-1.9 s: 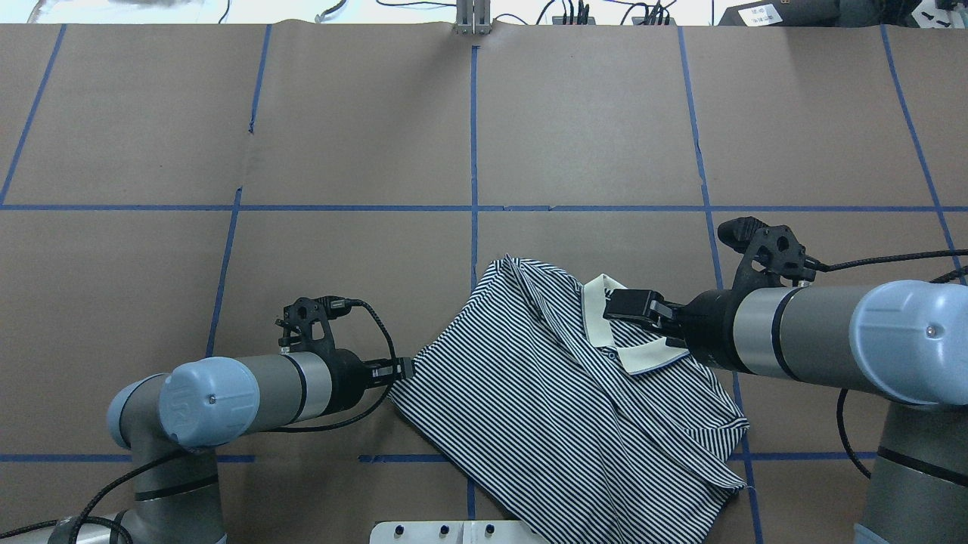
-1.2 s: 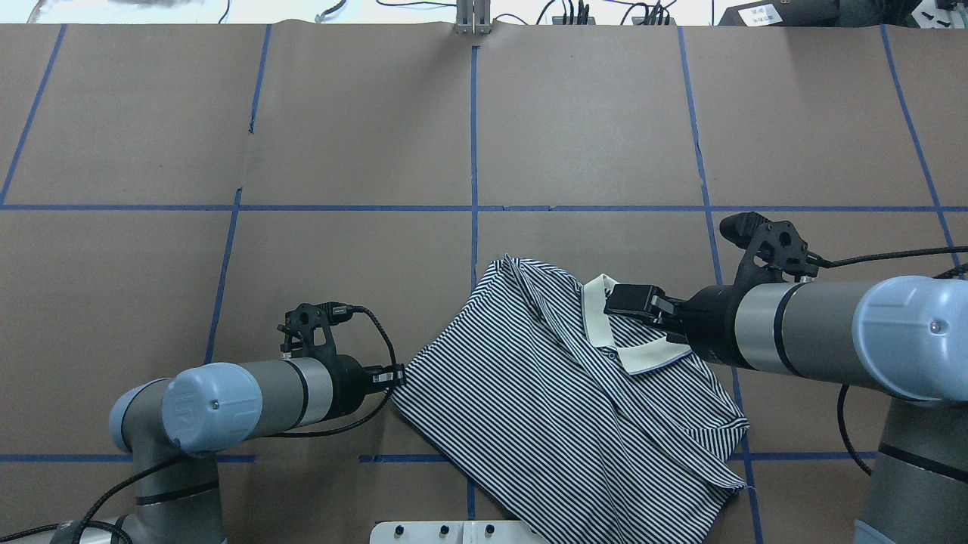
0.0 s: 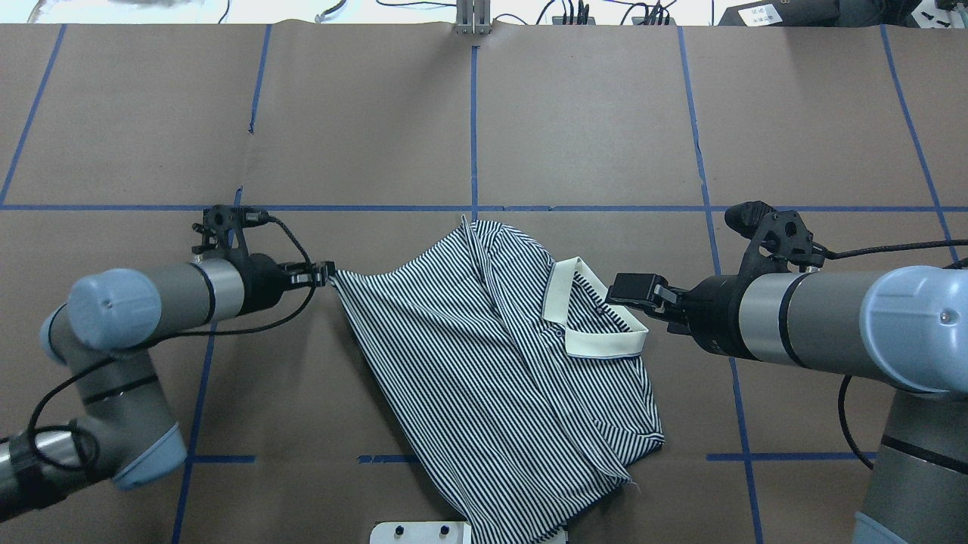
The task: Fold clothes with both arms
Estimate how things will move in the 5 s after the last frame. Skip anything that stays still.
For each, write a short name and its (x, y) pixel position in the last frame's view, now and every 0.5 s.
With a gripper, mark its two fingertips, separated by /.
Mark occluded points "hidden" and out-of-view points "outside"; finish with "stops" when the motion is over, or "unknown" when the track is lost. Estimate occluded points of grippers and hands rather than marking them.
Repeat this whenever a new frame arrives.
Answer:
striped shirt with white collar: (502, 370) (439, 290) (402, 243) stops
robot's left gripper: (333, 267)/(333, 267) (336, 130)/(336, 130) (316, 85)/(319, 84) (255, 116)/(273, 116) (200, 154)/(219, 155) (190, 161)/(208, 161) stops
robot's right gripper: (609, 295)/(666, 321) (616, 281)/(672, 309) (610, 272)/(665, 300) (515, 245)/(572, 268) (446, 281)/(505, 282) (418, 307)/(474, 293) (397, 331)/(452, 313) (398, 348)/(451, 325) (433, 353)/(482, 325) (508, 344)/(554, 311) (469, 337)/(517, 304)

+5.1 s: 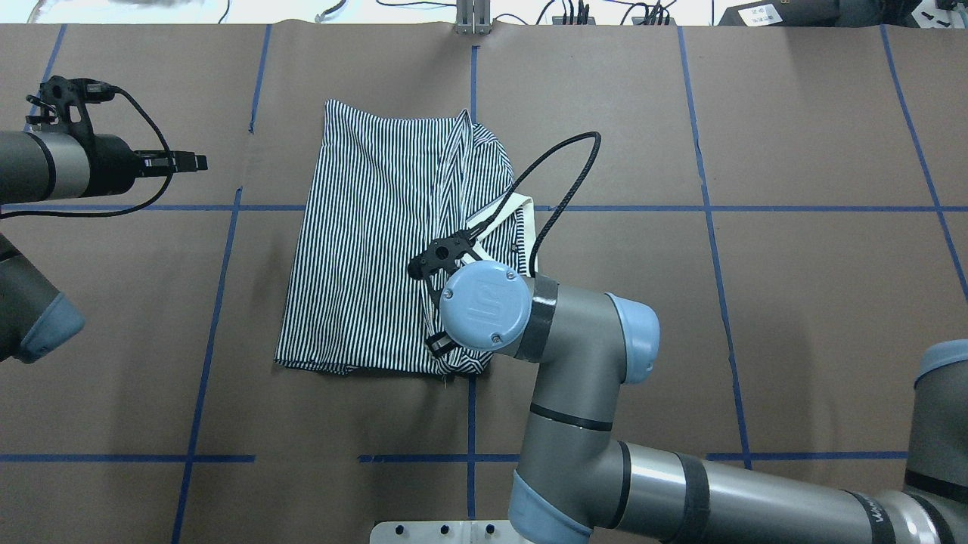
robot's right gripper: (453, 340)/(503, 307) (431, 364)/(479, 336) (430, 368)/(467, 346) (427, 364)/(460, 344) (448, 357)/(448, 357) (460, 348)/(460, 348) (493, 346)/(493, 346) (498, 362)/(502, 359) (462, 363)/(492, 352) (454, 345)/(487, 358) (461, 337)/(495, 360)

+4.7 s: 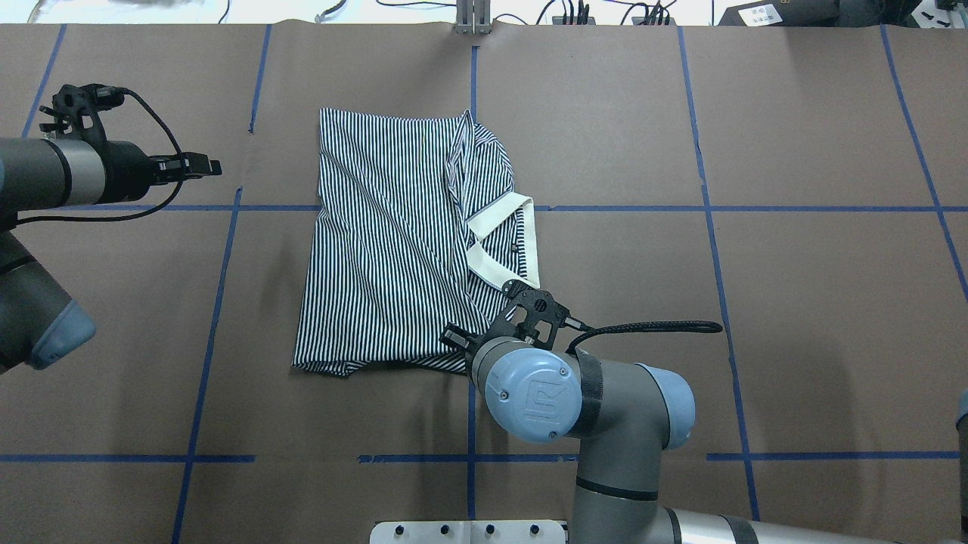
striped shirt with white collar: (410, 243) (410, 243) (410, 243) (410, 243) (410, 243) (416, 246) (426, 256) (436, 269) stops
robot's left gripper: (202, 171)/(221, 168) (205, 170)/(223, 166) (204, 170)/(223, 166) (205, 170)/(223, 166) (205, 169)/(224, 166) (206, 169)/(224, 165) (234, 186)/(252, 178) (305, 301)/(330, 284) (344, 416)/(375, 392) (350, 445)/(380, 423) (354, 428)/(381, 408)
robot's right gripper: (461, 339)/(492, 357) (457, 337)/(493, 360) (449, 329)/(483, 353) (453, 331)/(487, 355) (462, 340)/(481, 353) (470, 344)/(472, 345) (506, 341)/(508, 342) (528, 348)/(530, 349) (530, 353)/(533, 354) stops

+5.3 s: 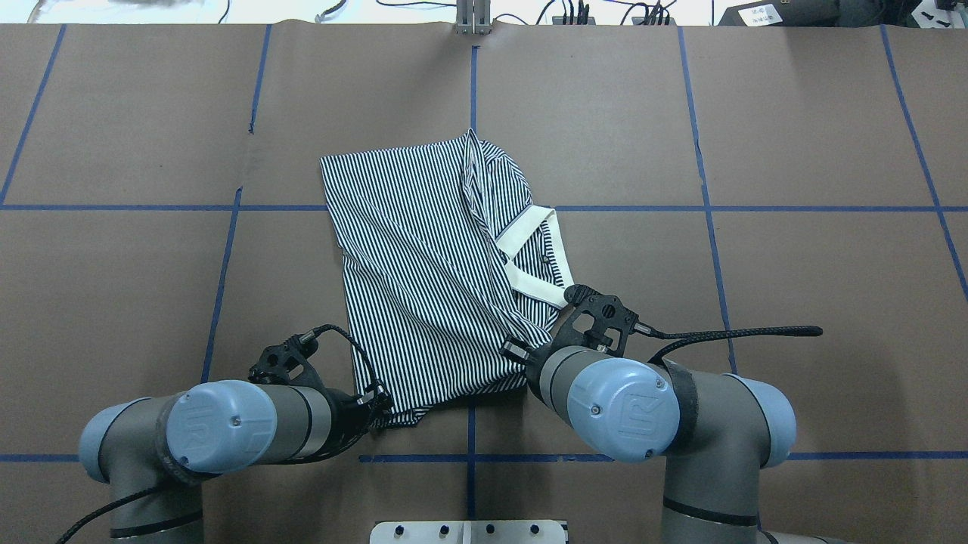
striped shirt with white collar: (440, 275) (442, 279) (446, 288) (442, 256) (442, 240) (441, 231) (439, 221) stops
robot's left gripper: (363, 425)/(389, 406) (377, 407)/(378, 406) (367, 397)/(368, 397) (339, 292)/(341, 291) (328, 214)/(329, 214) (329, 195)/(330, 194) (314, 156)/(317, 155) (280, 124)/(315, 117) (256, 132)/(310, 121) (246, 129)/(301, 117) (245, 129)/(299, 116)
robot's right gripper: (528, 357)/(531, 358) (528, 360)/(530, 361) (536, 360)/(539, 362) (516, 279)/(518, 281) (498, 217)/(501, 218) (493, 195)/(495, 196) (482, 155)/(485, 156) (480, 106)/(515, 114) (462, 107)/(515, 119) (463, 158)/(486, 165) (484, 158)/(496, 163)

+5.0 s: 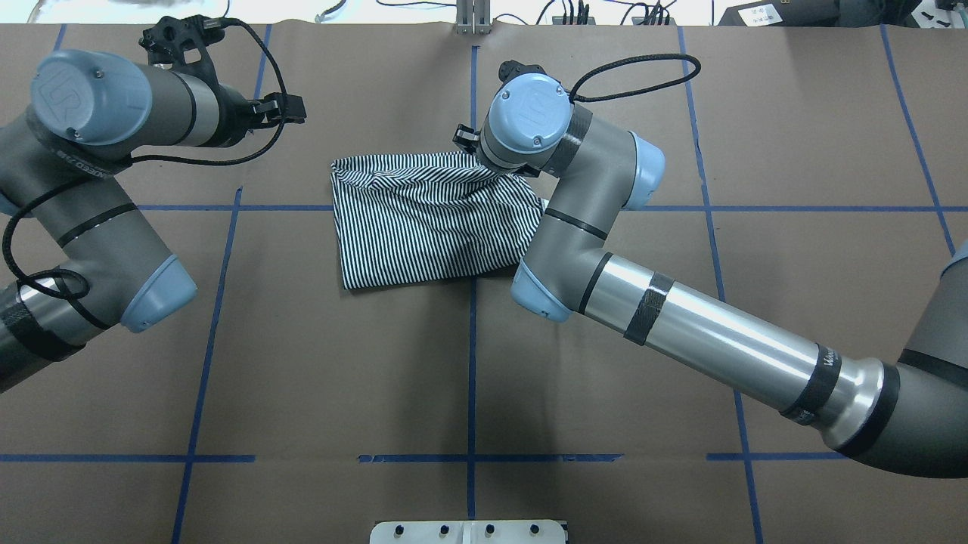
robot's left gripper: (245, 129)/(299, 116) (245, 130)/(299, 117) (245, 130)/(299, 117) (245, 130)/(300, 117) (245, 133)/(299, 118) (246, 134)/(300, 119) (246, 135)/(300, 119) (235, 144)/(289, 130) (111, 142)/(168, 141) outside outside
robot's right gripper: (484, 159)/(495, 163) (481, 155)/(509, 168) (484, 161)/(507, 172) (495, 166)/(495, 166) (500, 134)/(500, 134) (502, 125)/(503, 126) (511, 124)/(513, 125) (506, 94)/(547, 103) (613, 50)/(665, 58) (829, 28)/(880, 25) outside

